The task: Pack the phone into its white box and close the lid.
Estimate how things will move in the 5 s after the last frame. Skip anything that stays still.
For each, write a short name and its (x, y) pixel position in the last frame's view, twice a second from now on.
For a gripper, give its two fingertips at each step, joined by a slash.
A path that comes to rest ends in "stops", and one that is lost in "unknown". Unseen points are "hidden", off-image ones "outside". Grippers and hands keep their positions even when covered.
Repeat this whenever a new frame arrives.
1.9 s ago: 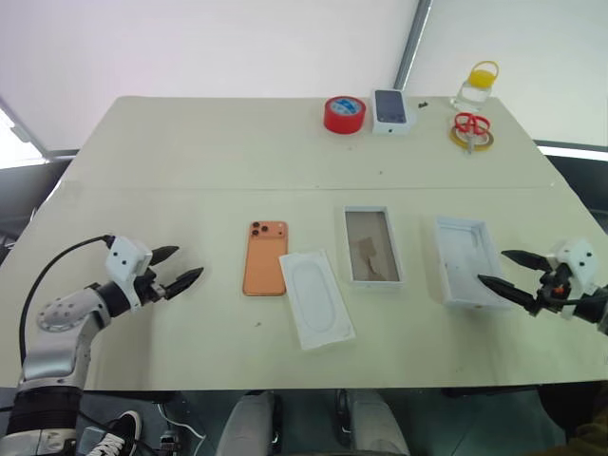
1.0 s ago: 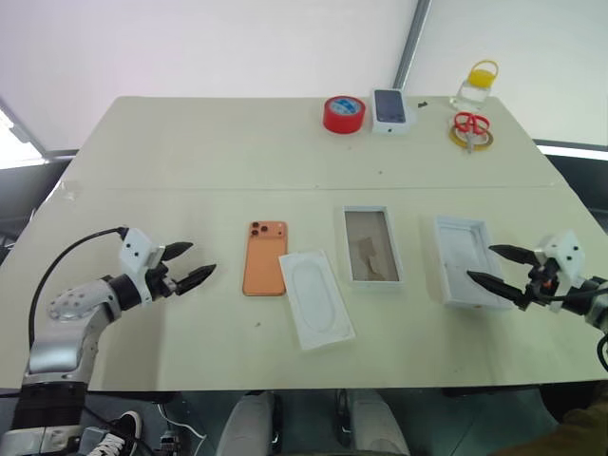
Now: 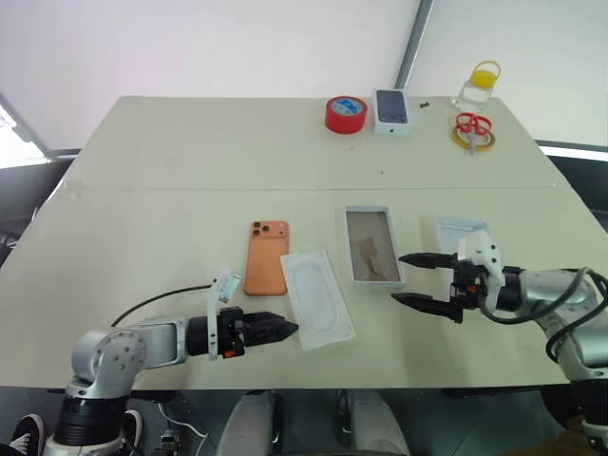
orange phone: (266, 258) (269, 259) (269, 260) (263, 258) (264, 251) (264, 245) stops
white molded insert tray: (317, 299) (323, 299) (328, 301) (328, 302) (335, 300) (342, 298) (339, 298) (334, 297) (331, 296) (332, 296) (325, 283)
left gripper: (286, 319)/(299, 327) (307, 312)/(309, 316) (314, 304)/(311, 308) (300, 296)/(299, 300) (286, 285)/(293, 291) (273, 274)/(288, 281) (257, 251)/(274, 272) (248, 246)/(266, 275) (264, 253)/(278, 287) (288, 262)/(300, 297) (299, 262)/(309, 297)
right gripper: (398, 258)/(390, 294) (401, 254)/(391, 289) (403, 248)/(392, 283) (402, 255)/(392, 286) (394, 281)/(388, 300) (386, 306)/(385, 314) (372, 298)/(371, 303) (357, 286)/(357, 290) (362, 293)/(362, 296) (362, 298)/(362, 302) (338, 279)/(338, 283)

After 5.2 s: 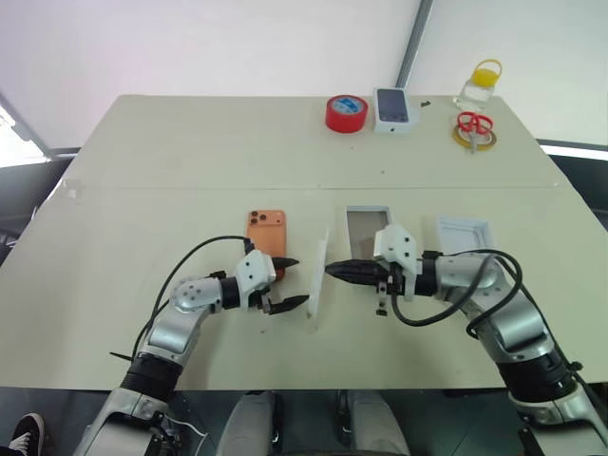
white molded insert tray: (319, 276) (318, 285) (316, 285) (318, 285) (322, 284) (326, 276) (301, 248) (298, 218) (310, 219) (316, 224) (324, 232)
white box base with brown interior: (372, 247) (372, 247) (372, 247) (372, 247) (372, 247) (372, 247) (372, 247) (372, 247) (363, 252) (345, 264) (344, 266)
left gripper: (300, 261)/(311, 296) (264, 279)/(278, 308) (272, 310)/(276, 313) (299, 285)/(295, 289) (312, 283)/(308, 287) (304, 282)/(302, 285) (282, 255)/(280, 258) (279, 229)/(276, 233) (288, 232)/(286, 236) (294, 236)/(291, 239) (301, 243)/(299, 245)
right gripper: (325, 268)/(325, 271) (323, 271)/(323, 274) (345, 273)/(346, 276) (348, 274)/(349, 276) (348, 272)/(349, 275) (350, 268)/(351, 271) (362, 258)/(361, 268) (370, 262)/(367, 304) (360, 283)/(359, 302) (340, 297)/(338, 309) (353, 289)/(353, 322)

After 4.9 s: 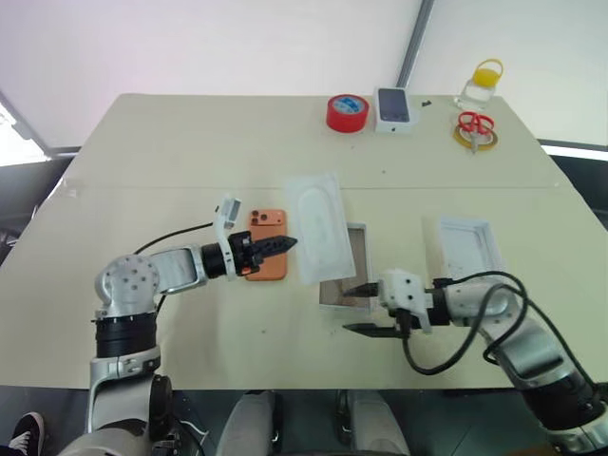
white molded insert tray: (320, 229) (341, 244) (340, 265) stops
left gripper: (297, 240)/(295, 243) (317, 252)/(314, 255) (328, 258)/(323, 260) (279, 224)/(291, 234) (262, 224)/(276, 238) (247, 230)/(261, 238) (229, 221)/(226, 227) (239, 244)/(237, 249) (251, 241)/(246, 247) (258, 242)/(252, 248) (263, 244)/(257, 250)
right gripper: (341, 294)/(342, 327) (401, 273)/(396, 302) (400, 269)/(394, 297) (359, 252)/(359, 255) (339, 260)/(340, 263) (338, 247)/(339, 250) (295, 206)/(295, 209) (284, 247)/(284, 250) (276, 244)/(276, 248) stops

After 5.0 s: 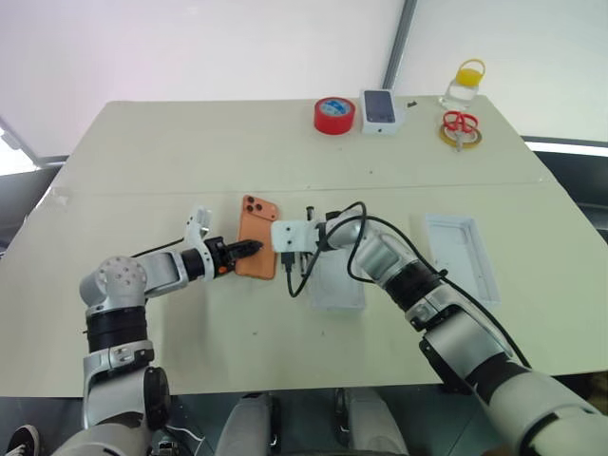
orange phone: (257, 237) (246, 228) (249, 227) (249, 226) (251, 226) (256, 206) (290, 223) (306, 231) (318, 240) (318, 240) (339, 250)
white molded insert tray: (339, 265) (339, 265) (339, 265) (339, 265) (332, 264) (313, 239) (314, 240) (316, 240) (317, 240) (317, 240) (339, 250)
white box base with brown interior: (339, 266) (339, 266) (339, 266) (339, 266) (332, 266) (313, 241) (314, 242) (316, 242) (317, 242) (317, 242) (340, 252)
left gripper: (263, 244)/(257, 250) (252, 232)/(247, 238) (256, 232)/(251, 238) (255, 231)/(250, 237) (257, 230)/(253, 237) (262, 211)/(257, 218) (295, 228)/(291, 234) (305, 228)/(298, 234) (308, 228)/(299, 234) (275, 230)/(275, 234) (317, 266)/(315, 269)
right gripper: (274, 244)/(274, 248) (280, 226)/(277, 254) (337, 292)/(343, 332) (336, 295)/(339, 324) (337, 303)/(338, 308) (313, 274)/(312, 278) (330, 255)/(326, 292) (360, 236)/(353, 269) (371, 230)/(363, 261) (371, 237)/(371, 239) (367, 255)/(369, 259)

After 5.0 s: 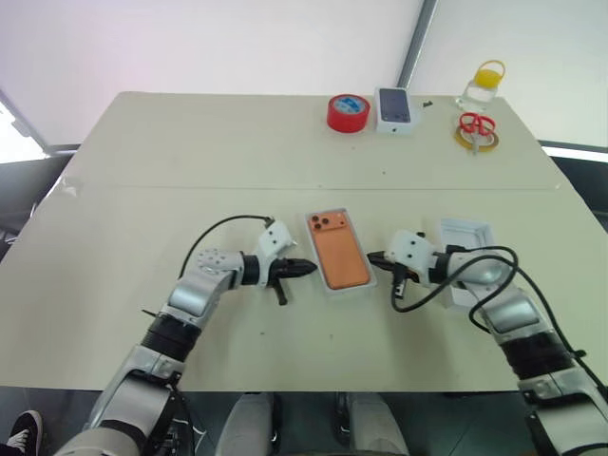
orange phone: (339, 250) (360, 256) (372, 258) (384, 260) (384, 260) (384, 260) (382, 260) (380, 260) (379, 260) (375, 259) (374, 259)
white box base with brown interior: (340, 252) (361, 258) (372, 260) (384, 262) (384, 262) (384, 262) (382, 262) (380, 262) (379, 262) (375, 261) (374, 260)
white box lid with orange phone picture: (470, 263) (474, 263) (478, 263) (483, 263) (483, 263) (483, 263) (471, 249) (459, 233) (440, 193) (371, 236) (326, 263)
left gripper: (317, 266)/(315, 269) (331, 267)/(329, 270) (331, 261)/(329, 264) (332, 256)/(330, 258) (310, 243)/(315, 264) (291, 229)/(304, 273) (291, 232)/(304, 273) (290, 236)/(303, 272) (291, 241)/(298, 258) (295, 235)/(296, 244) (303, 231)/(301, 235)
right gripper: (367, 255)/(369, 259) (397, 264)/(399, 268) (421, 273)/(422, 277) (445, 282)/(446, 285) (453, 270)/(442, 282) (461, 256)/(434, 281) (451, 241)/(433, 261) (439, 230)/(429, 241) (416, 195)/(412, 198) (359, 243)/(355, 242) (326, 270)/(321, 267)

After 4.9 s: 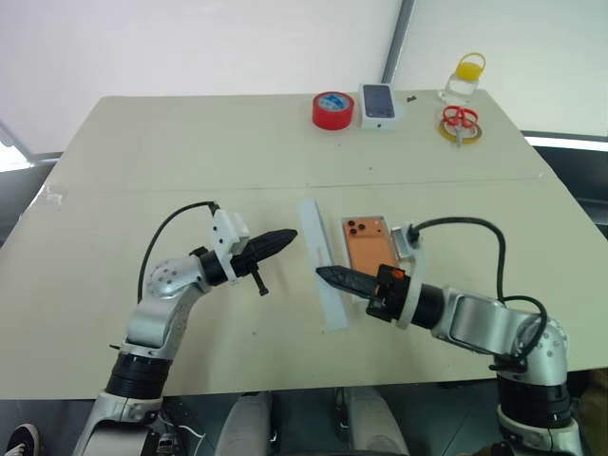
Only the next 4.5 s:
white box base with brown interior: (373, 260) (376, 261) (379, 262) (381, 262) (381, 262) (383, 262) (384, 263) (386, 263) hidden hidden
white box lid with orange phone picture: (324, 264) (336, 259) (348, 254) (357, 250) (357, 250) (366, 253) (382, 257) (387, 260) (382, 261) (382, 261)
left gripper: (298, 231)/(296, 235) (320, 234)/(318, 237) (342, 236)/(341, 239) (349, 234)/(347, 237) (322, 226)/(320, 229) (338, 241)/(336, 245) (349, 253)/(347, 256) (368, 213)/(366, 216) (366, 224)/(364, 228) (275, 217)/(294, 234)
right gripper: (320, 274)/(315, 270) (352, 258)/(345, 257) (383, 242)/(374, 243) (413, 219)/(396, 226) (402, 222)/(399, 225) (396, 237)/(394, 239) (408, 248)/(406, 250) (416, 232)/(415, 235) (401, 264)/(399, 267) (422, 232)/(404, 256)

